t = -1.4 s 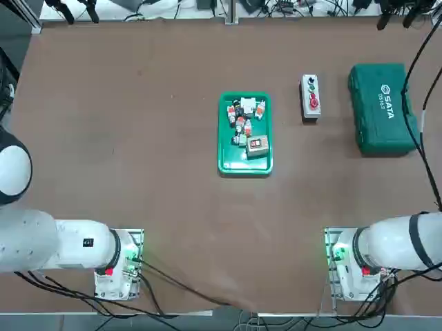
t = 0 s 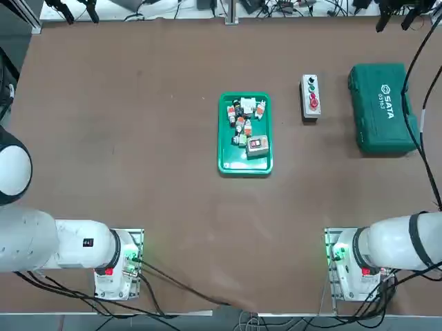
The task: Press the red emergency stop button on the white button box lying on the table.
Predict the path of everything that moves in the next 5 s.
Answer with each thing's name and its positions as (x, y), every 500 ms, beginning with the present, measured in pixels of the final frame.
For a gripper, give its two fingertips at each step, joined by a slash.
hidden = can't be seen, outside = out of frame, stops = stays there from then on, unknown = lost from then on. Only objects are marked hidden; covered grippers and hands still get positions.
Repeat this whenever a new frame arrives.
right gripper: (378, 31)/(404, 29) (377, 32)/(403, 30) (377, 37)/(400, 36) (379, 45)/(392, 45) (369, 55)/(375, 56) (345, 67)/(350, 67) (326, 85)/(330, 86) (318, 95)/(322, 96) (315, 99)/(319, 99) (313, 101)/(317, 102) (311, 103)/(316, 104)

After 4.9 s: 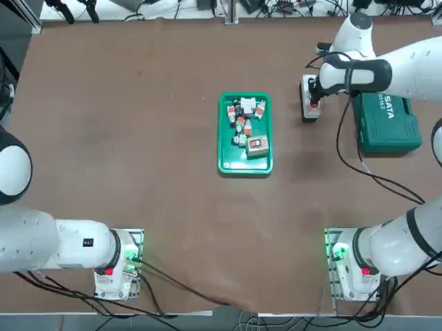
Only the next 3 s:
right gripper: (311, 103)/(316, 104) (311, 104)/(315, 104) (311, 104)/(315, 105) (316, 97)/(322, 98) (336, 73)/(349, 76) (356, 49)/(376, 53) (366, 37)/(389, 42)

